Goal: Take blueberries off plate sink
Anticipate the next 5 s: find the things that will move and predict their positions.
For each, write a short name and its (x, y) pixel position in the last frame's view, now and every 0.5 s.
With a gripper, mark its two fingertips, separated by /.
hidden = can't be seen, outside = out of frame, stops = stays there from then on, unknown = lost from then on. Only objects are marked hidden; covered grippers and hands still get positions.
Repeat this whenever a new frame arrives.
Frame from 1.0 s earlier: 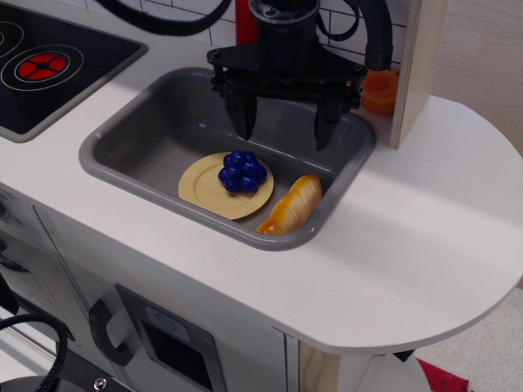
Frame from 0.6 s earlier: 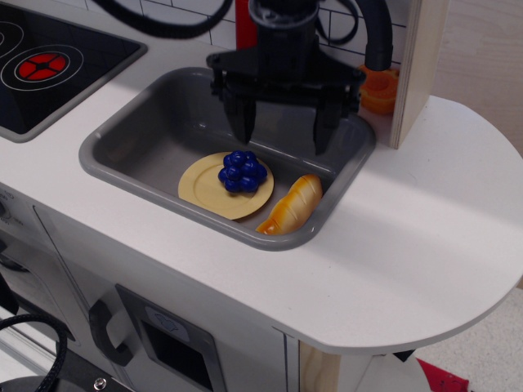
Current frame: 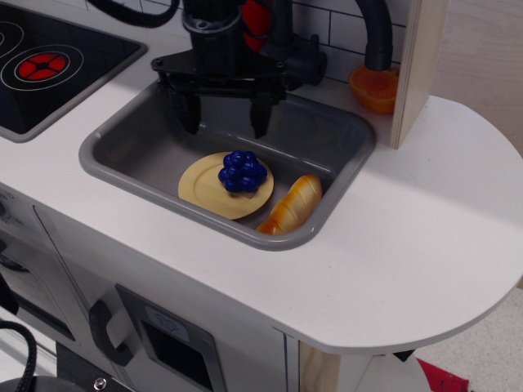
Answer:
blue toy blueberries: (242, 171) (242, 171) (242, 171) (242, 172) (247, 171) (249, 164) (239, 136) (199, 133) (157, 129) (157, 150) (157, 172)
black robot gripper: (193, 133)/(259, 136) (190, 140)/(252, 140) (194, 155)/(253, 153) (214, 178)/(273, 173) (221, 185)/(277, 178) (225, 184)/(278, 175) (217, 155)/(270, 145) (176, 152)/(231, 143) (132, 148)/(188, 140) (129, 151)/(187, 144) (126, 153)/(185, 148)

